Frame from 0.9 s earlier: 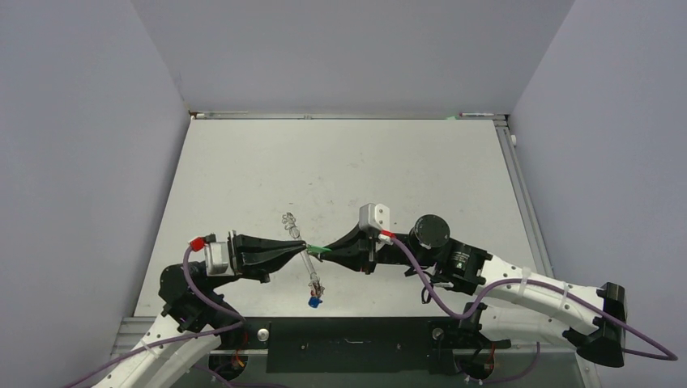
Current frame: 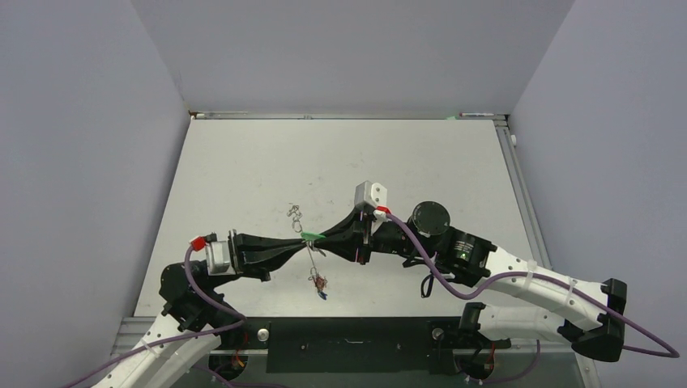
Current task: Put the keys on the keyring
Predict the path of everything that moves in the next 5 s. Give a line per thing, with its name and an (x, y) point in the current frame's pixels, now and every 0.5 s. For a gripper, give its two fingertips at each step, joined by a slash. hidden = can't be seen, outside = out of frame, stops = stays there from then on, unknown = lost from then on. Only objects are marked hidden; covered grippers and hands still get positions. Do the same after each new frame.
large metal keyring: (307, 245) (310, 247) (310, 238) (317, 238) (331, 244) (343, 250) (349, 253) (349, 249) (348, 243) stops
key with green tag: (313, 238) (315, 238) (322, 230) (332, 225) hidden hidden hidden hidden hidden hidden (343, 214)
key with red tag: (320, 284) (328, 281) (313, 277) (330, 273) (353, 270) (373, 269) (380, 271) (380, 266) (377, 260) stops
key with blue tag: (323, 294) (330, 289) (308, 286) (332, 283) (360, 275) (382, 270) (390, 272) (390, 267) (387, 261) stops
robot's left gripper: (305, 240)/(305, 242) (299, 221)/(309, 254) (274, 204)/(297, 244) (247, 188)/(281, 211) (240, 186)/(276, 204) (239, 187)/(275, 204) (241, 187)/(277, 203) (241, 187)/(277, 203) (242, 185)/(279, 202) (234, 183)/(271, 195) (223, 192)/(262, 192)
robot's right gripper: (314, 243)/(315, 238) (318, 245)/(319, 240) (324, 234)/(326, 230) (334, 230)/(337, 226) (359, 234)/(362, 232) (352, 245)/(355, 243) (354, 235)/(357, 233) (352, 229)/(354, 227) (353, 220)/(359, 214) (350, 208)/(369, 195) (377, 195)/(403, 190)

